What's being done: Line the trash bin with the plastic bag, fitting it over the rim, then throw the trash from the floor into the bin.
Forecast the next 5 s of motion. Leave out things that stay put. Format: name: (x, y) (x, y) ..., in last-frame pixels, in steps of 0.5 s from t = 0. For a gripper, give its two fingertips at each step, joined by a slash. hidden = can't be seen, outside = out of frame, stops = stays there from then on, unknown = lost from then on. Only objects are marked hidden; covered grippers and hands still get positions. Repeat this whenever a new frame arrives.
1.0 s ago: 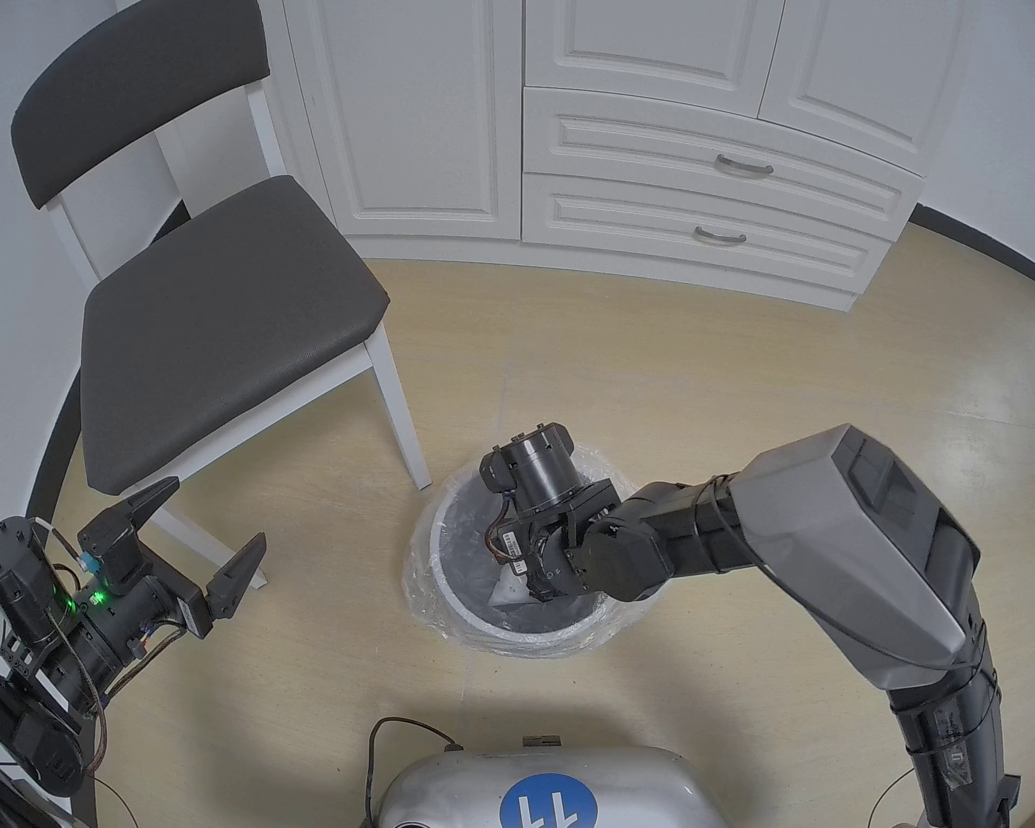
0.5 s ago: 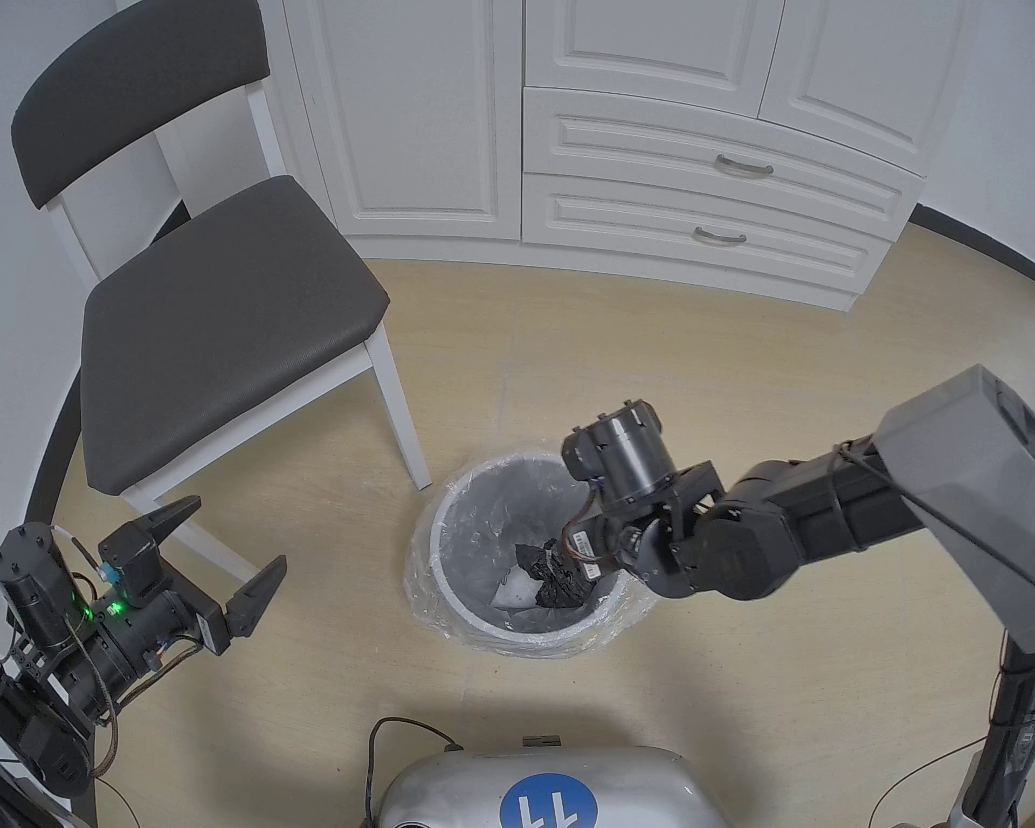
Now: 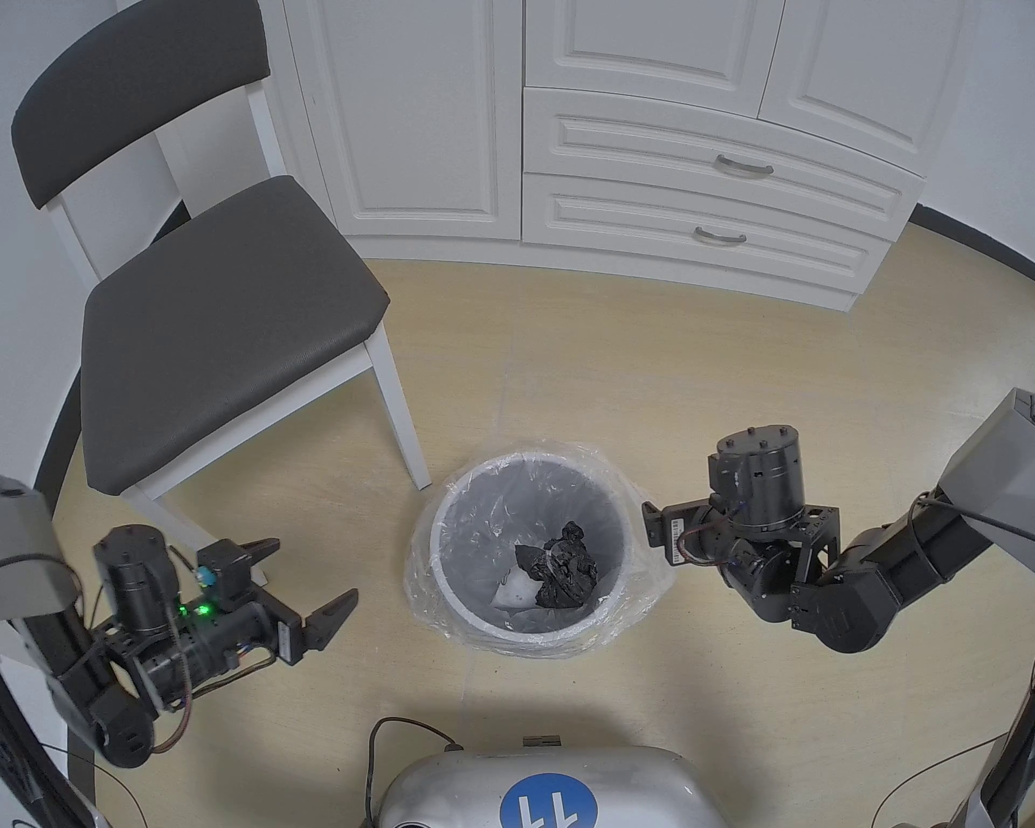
robot's left gripper: (276, 546)/(351, 593) (356, 539)/(419, 570) (371, 517)/(428, 540) (374, 533)/(428, 555) (335, 555)/(394, 583) (310, 554)/(385, 601) (210, 506)/(302, 547) (76, 446)/(160, 462) (1, 448)/(73, 461) outside outside
robot's right gripper: (651, 505)/(737, 488) (700, 491)/(780, 482) (718, 478)/(795, 472) (717, 482)/(793, 475) (722, 488)/(799, 479) (746, 499)/(822, 484) (785, 484)/(861, 463) (904, 406)/(975, 407) (1008, 419)/outside outside outside

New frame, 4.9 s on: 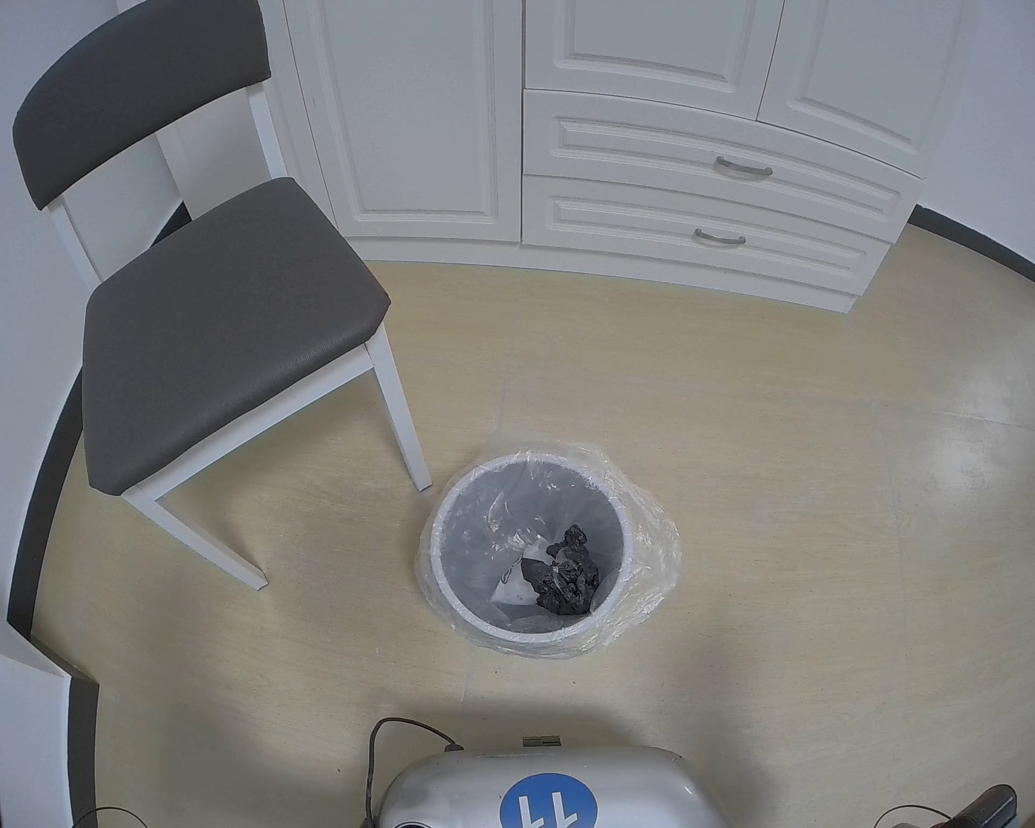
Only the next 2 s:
robot's left gripper: outside outside/(50, 679) (20, 680)/(91, 709) (45, 693)/(121, 734) (47, 694)/(122, 734)
robot's right gripper: outside (1018, 650)/outside (989, 678)/outside (984, 684)/outside (971, 697)/(1024, 664)

